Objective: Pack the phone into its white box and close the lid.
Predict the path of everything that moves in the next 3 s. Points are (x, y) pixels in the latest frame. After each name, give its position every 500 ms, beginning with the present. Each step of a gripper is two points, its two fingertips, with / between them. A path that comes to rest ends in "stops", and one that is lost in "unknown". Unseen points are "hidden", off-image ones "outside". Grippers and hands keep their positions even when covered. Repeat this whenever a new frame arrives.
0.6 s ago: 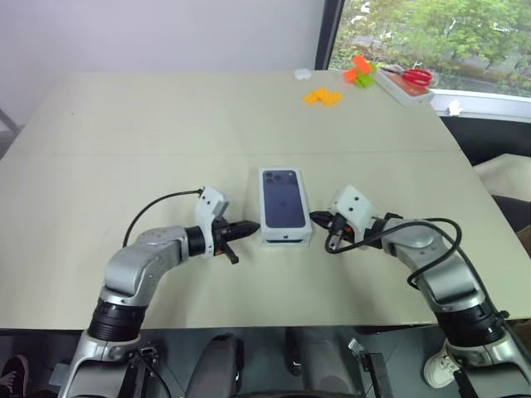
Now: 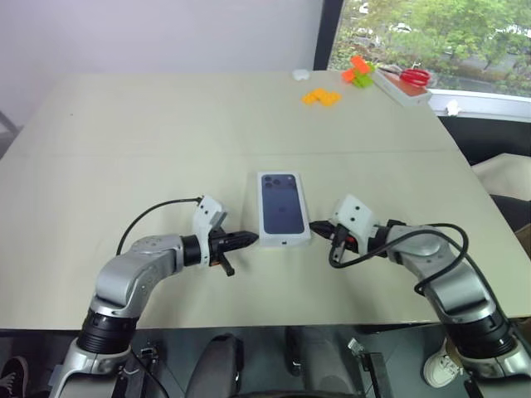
left gripper: (259, 236)/(256, 238) (252, 235)/(250, 236) (268, 211)/(265, 213) (262, 217)/(259, 220) (266, 177)/(264, 180) (260, 200)/(257, 203) (255, 216)/(252, 218)
right gripper: (309, 225)/(311, 227) (306, 231)/(308, 233) (300, 209)/(301, 211) (296, 221)/(298, 223) (291, 185)/(292, 188) (291, 201)/(292, 204) (292, 223)/(294, 226)

